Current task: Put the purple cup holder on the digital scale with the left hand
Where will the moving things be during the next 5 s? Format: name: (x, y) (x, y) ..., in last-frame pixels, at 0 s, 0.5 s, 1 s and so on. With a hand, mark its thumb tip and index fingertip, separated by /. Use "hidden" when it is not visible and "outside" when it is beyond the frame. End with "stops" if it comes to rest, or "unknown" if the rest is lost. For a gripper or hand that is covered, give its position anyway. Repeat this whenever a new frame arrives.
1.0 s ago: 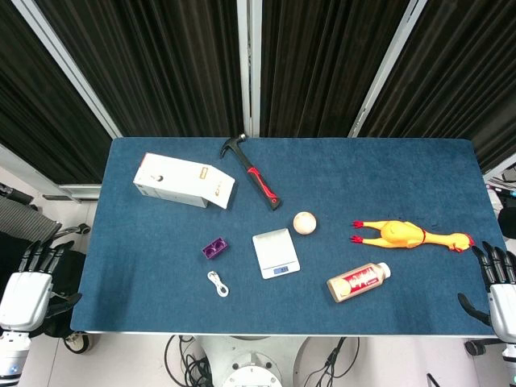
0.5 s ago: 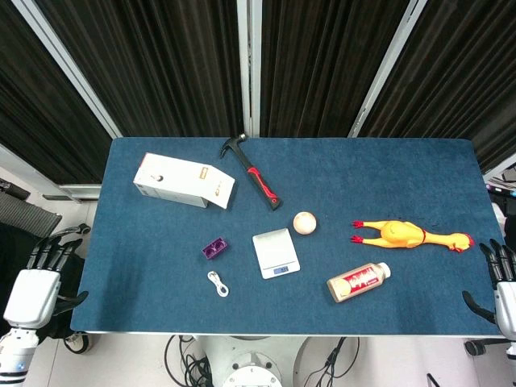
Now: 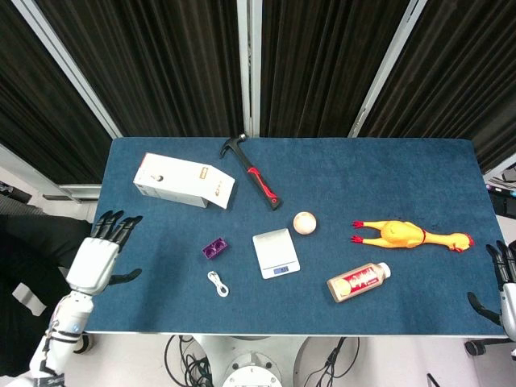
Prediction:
purple cup holder: (214, 248) (214, 248) (214, 248) (214, 248) (215, 246) (222, 242) (246, 241) (269, 242) (281, 243) stops
left robot hand: (141, 270)/(142, 217) (191, 265)/(200, 211) (210, 262)/(215, 213) (214, 260)/(218, 221) (211, 257)/(213, 234) (217, 255)/(219, 236) (239, 252)/(241, 235) (264, 251)/(264, 235) (276, 252)/(277, 235) (273, 252)/(278, 230) (264, 250)/(269, 214)
right robot hand: (469, 293)/(488, 245) (481, 295)/(503, 248) (485, 295)/(507, 249) (487, 297)/(509, 250) (489, 296)/(511, 249) (489, 295)/(510, 249) (494, 294)/(513, 250) (500, 294)/(514, 252) outside outside outside

